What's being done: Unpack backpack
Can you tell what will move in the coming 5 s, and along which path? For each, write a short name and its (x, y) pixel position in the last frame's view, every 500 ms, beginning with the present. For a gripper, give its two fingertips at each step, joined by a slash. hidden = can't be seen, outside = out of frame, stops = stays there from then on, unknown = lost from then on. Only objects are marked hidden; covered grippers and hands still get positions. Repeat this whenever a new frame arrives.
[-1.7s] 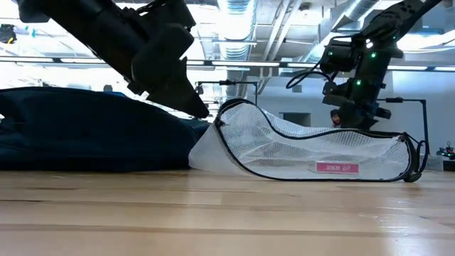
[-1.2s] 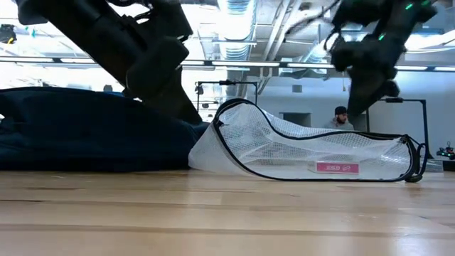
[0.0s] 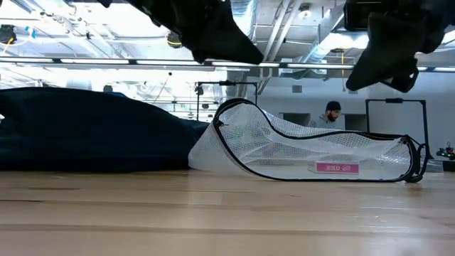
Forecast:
white mesh zipper pouch: (302, 148) (302, 149) (306, 150) (316, 148) (315, 149) (304, 149) (307, 149) (310, 149) stops
left gripper: (261, 60)/(199, 62) (252, 98)/(218, 99) (241, 117)/(230, 119) (230, 113)/(225, 113) (215, 165)/(210, 163) (204, 171)/(201, 169) (207, 169)/(203, 167) (209, 167)/(205, 166) (212, 163)/(207, 162) (216, 137)/(211, 136) (219, 110)/(215, 109)
right gripper: (350, 88)/(404, 91) (361, 127)/(394, 123) (376, 148)/(380, 145) (358, 138)/(363, 135) (360, 150)/(365, 148) (319, 146)/(325, 145) (320, 147)/(326, 145) (321, 147)/(327, 146) (322, 146)/(328, 145) (328, 132)/(337, 134) (333, 118)/(346, 123)

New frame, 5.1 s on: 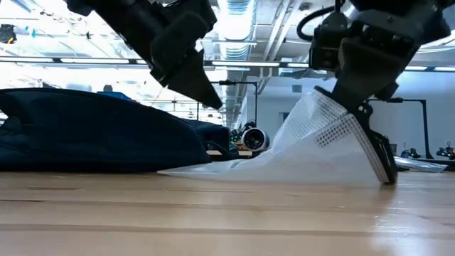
white mesh zipper pouch: (311, 148) (308, 146) (307, 145) (307, 145) (307, 145) (307, 145) (312, 145) (319, 147) (314, 147) (301, 146) (286, 147)
left gripper: (220, 107)/(215, 106) (229, 103)/(224, 102) (228, 103)/(223, 103) (229, 105)/(198, 104) (231, 106)/(173, 105) (232, 122)/(180, 118) (235, 149)/(208, 146) (231, 166)/(226, 164) (227, 174)/(223, 172) (224, 176)/(219, 174) (220, 178)/(216, 176)
right gripper: (334, 116)/(347, 122) (326, 67)/(327, 98) (341, 98)/(337, 104) (378, 94)/(367, 103) (401, 90)/(389, 105) (367, 134)/(371, 128) (349, 147)/(355, 145) (325, 148)/(330, 148) (303, 146)/(309, 147) (286, 145)/(292, 146) (270, 146)/(276, 147)

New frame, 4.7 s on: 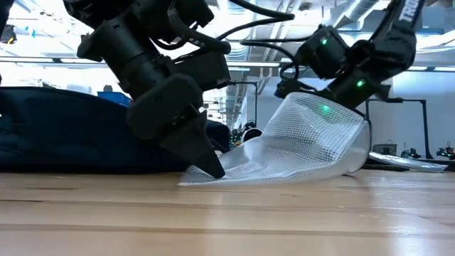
white mesh zipper pouch: (296, 146) (280, 148) (310, 149) (305, 141) (316, 141) (334, 143) (352, 146) (354, 151) (357, 155) (357, 158) (346, 149)
left gripper: (223, 176)/(218, 174) (218, 178)/(214, 176) (214, 171)/(206, 170) (205, 158)/(192, 162) (209, 134)/(182, 136) (216, 108)/(173, 106) (223, 82)/(165, 76) (220, 82)/(165, 77) (217, 81)/(166, 77) (216, 88)/(170, 85) (221, 123)/(189, 123)
right gripper: (280, 145)/(286, 146) (263, 147)/(270, 149) (305, 155)/(315, 153) (357, 141)/(349, 106) (372, 123)/(363, 92) (376, 106)/(374, 90) (380, 89)/(385, 87) (394, 93)/(390, 86) (407, 98)/(395, 86) (410, 103)/(394, 88) (371, 110)/(365, 102)

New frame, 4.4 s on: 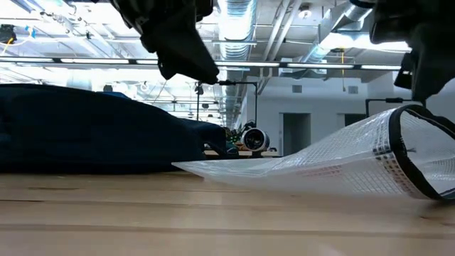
white mesh zipper pouch: (359, 159) (348, 151) (337, 143) (332, 145) (324, 151) (308, 150) (293, 149) (285, 148) (286, 149) (303, 147) (319, 145)
left gripper: (215, 81)/(166, 78) (220, 116)/(186, 115) (226, 152)/(205, 153) (231, 169)/(221, 170) (235, 171)/(229, 170) (235, 170)/(229, 170) (235, 169)/(227, 169) (210, 145)/(204, 146) (219, 168)/(216, 166) (224, 170)/(220, 168) (229, 172)/(225, 170)
right gripper: (418, 101)/(400, 85) (379, 109)/(371, 100) (339, 116)/(341, 114) (330, 135)/(336, 134) (328, 150)/(333, 149) (306, 148)/(312, 148) (286, 146)/(291, 146) (301, 145)/(303, 139) (304, 147)/(301, 140) (310, 146)/(301, 135) (315, 145)/(301, 131)

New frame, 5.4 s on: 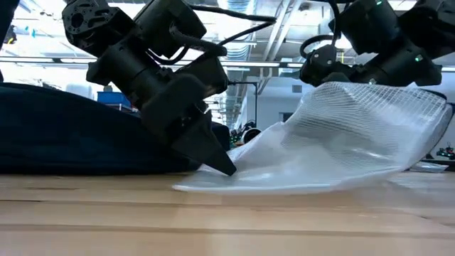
white mesh zipper pouch: (333, 144) (321, 154) (309, 164) (314, 143) (305, 133) (296, 140) (290, 142) (288, 144) (294, 144) (296, 145) (297, 151)
left gripper: (233, 174)/(229, 171) (226, 177)/(222, 175) (220, 181)/(215, 178) (222, 179)/(216, 177) (225, 151)/(218, 149) (217, 125)/(207, 123) (217, 153)/(196, 151) (222, 160)/(200, 158) (220, 165)/(205, 163) (216, 169)/(208, 168) (214, 171)/(208, 170)
right gripper: (320, 144)/(301, 127) (332, 153)/(300, 139) (345, 161)/(299, 151) (331, 146)/(292, 133) (316, 131)/(287, 119) (308, 133)/(290, 123) (291, 132)/(283, 125) (291, 137)/(284, 129) (309, 145)/(295, 132) (304, 138)/(289, 125) (296, 139)/(282, 127)

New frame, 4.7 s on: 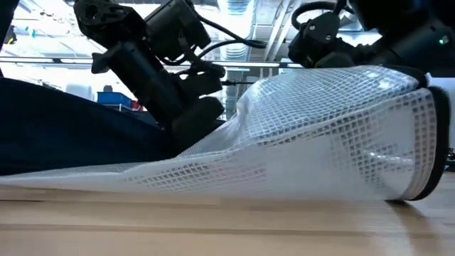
white mesh zipper pouch: (295, 145) (299, 154) (302, 164) (320, 153) (320, 131) (319, 129) (320, 126) (320, 136) (309, 120) (279, 122) (297, 136)
right gripper: (292, 130)/(279, 119) (299, 145)/(283, 133) (306, 159)/(287, 146) (338, 143)/(302, 129) (336, 118)/(305, 109) (326, 120)/(292, 111) (315, 115)/(278, 108) (314, 129)/(272, 122) (308, 135)/(267, 130) (322, 145)/(277, 148) (338, 143)/(294, 144)

